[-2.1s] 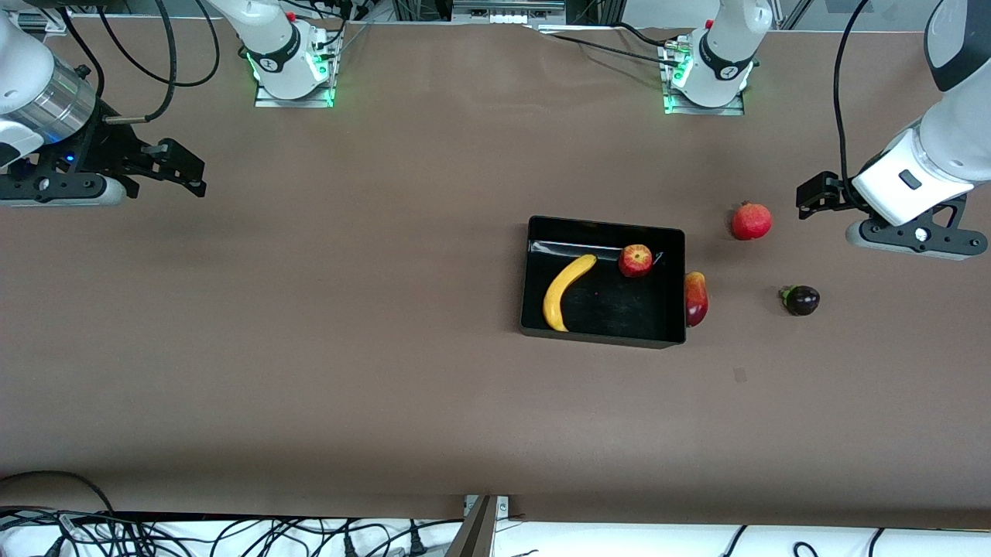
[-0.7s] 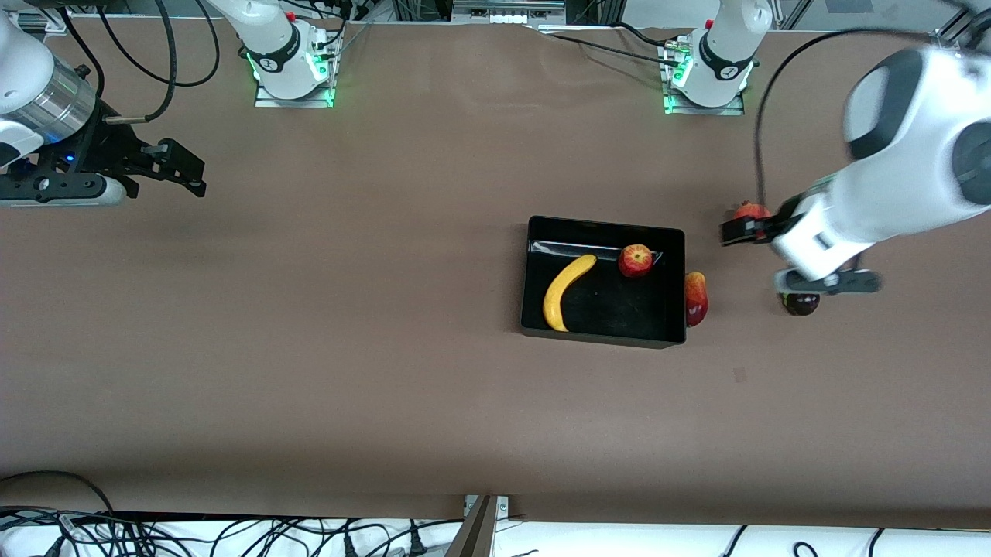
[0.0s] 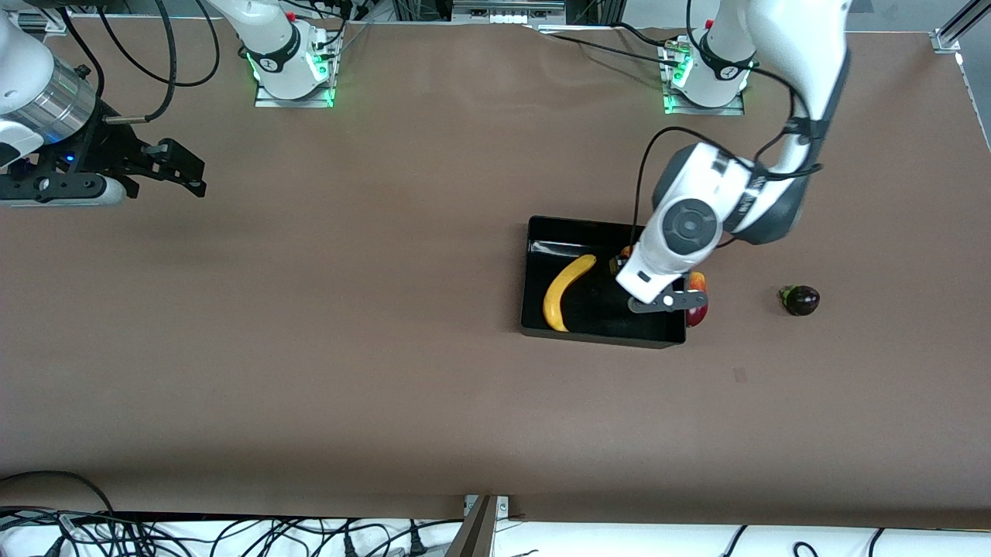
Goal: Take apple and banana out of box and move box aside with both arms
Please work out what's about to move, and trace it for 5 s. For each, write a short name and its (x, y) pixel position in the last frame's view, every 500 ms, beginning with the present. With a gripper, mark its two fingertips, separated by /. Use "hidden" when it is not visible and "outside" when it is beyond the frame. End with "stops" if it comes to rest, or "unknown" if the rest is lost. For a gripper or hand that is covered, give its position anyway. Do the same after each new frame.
red-yellow apple: (635, 260) hidden hidden hidden hidden hidden hidden (717, 248) stops
yellow banana: (564, 289) (564, 289) (564, 289) (564, 289) (564, 289) (564, 289) (561, 289) (561, 289) (561, 289) (567, 291) (587, 299)
robot's left gripper: (625, 270)/(670, 265) (614, 265)/(654, 262) (615, 263)/(642, 260) (656, 272)/(688, 270) (726, 252)/(757, 256) (702, 244)/(731, 249) (687, 258)/(729, 268) (608, 272)/(655, 278) (556, 271)/(597, 272) (547, 274)/(586, 276) (564, 282)/(579, 282)
robot's right gripper: (142, 193)/(203, 192) (142, 193)/(203, 192) (146, 195)/(207, 193) (148, 195)/(209, 194) (160, 194)/(222, 191) (174, 192)/(236, 186) (163, 199)/(225, 196) stops

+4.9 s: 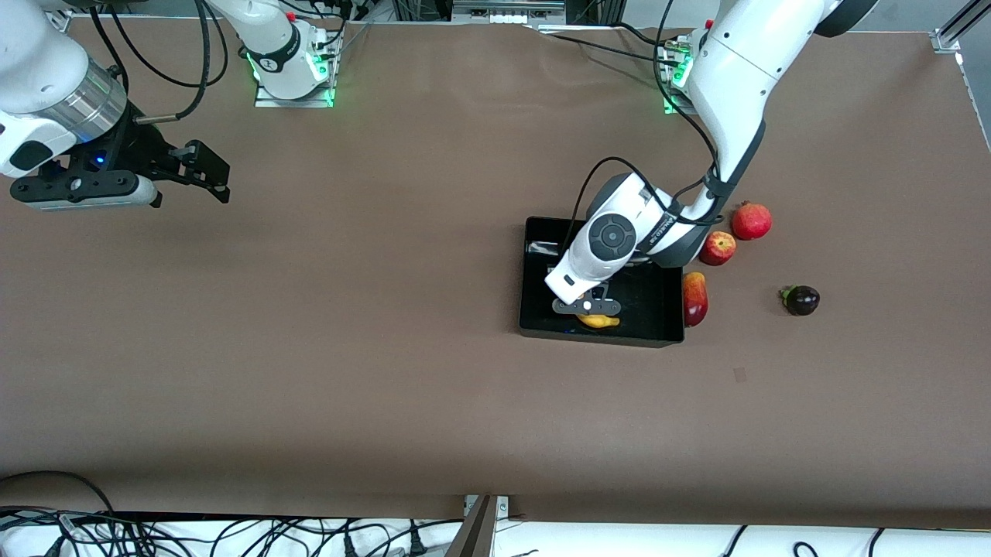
yellow banana: (585, 296) (630, 316) (730, 344) (768, 345) (746, 345) stops
black plastic box: (602, 282) (602, 286) (602, 297) (602, 297) (602, 297) (602, 297) (602, 297) (602, 297) (602, 297) (602, 297) (595, 307)
robot's left gripper: (563, 280)/(579, 280) (588, 302)/(604, 302) (709, 326)/(726, 328) (755, 324)/(769, 331) (738, 324)/(756, 332) (765, 331)/(810, 351) (809, 277)/(869, 295) (829, 217)/(891, 224) (832, 214)/(893, 220) (826, 213)/(889, 221) (824, 212)/(886, 221)
robot's right gripper: (164, 202)/(226, 198) (164, 202)/(226, 198) (165, 202)/(226, 198) (165, 202)/(226, 198) (165, 202)/(226, 198) (165, 203)/(226, 198) (173, 211)/(234, 206) (284, 234)/(337, 226) (454, 234)/(499, 237) (500, 258)/(541, 267) (515, 272)/(532, 276)

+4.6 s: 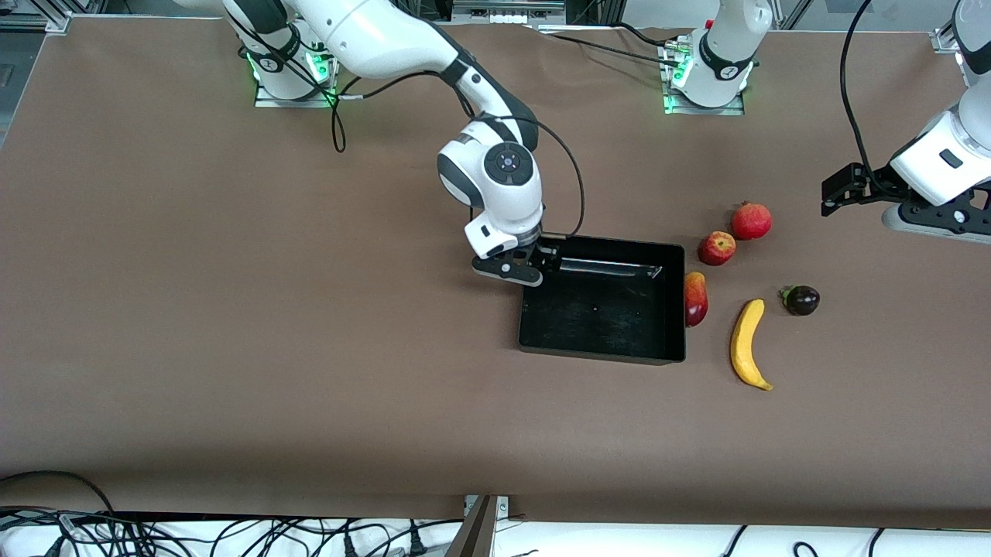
black plastic box: (602, 297) (593, 309) (575, 321) (503, 328) (375, 297) (313, 274) stops
robot's right gripper: (504, 261)/(543, 270) (516, 275)/(527, 278) (505, 292)/(507, 293) (420, 308)/(423, 309) (286, 279)/(289, 279) (240, 264)/(243, 264) (244, 272)/(246, 272) (228, 283)/(252, 279) (167, 250)/(219, 243) (147, 182)/(205, 170) (155, 196)/(213, 187)

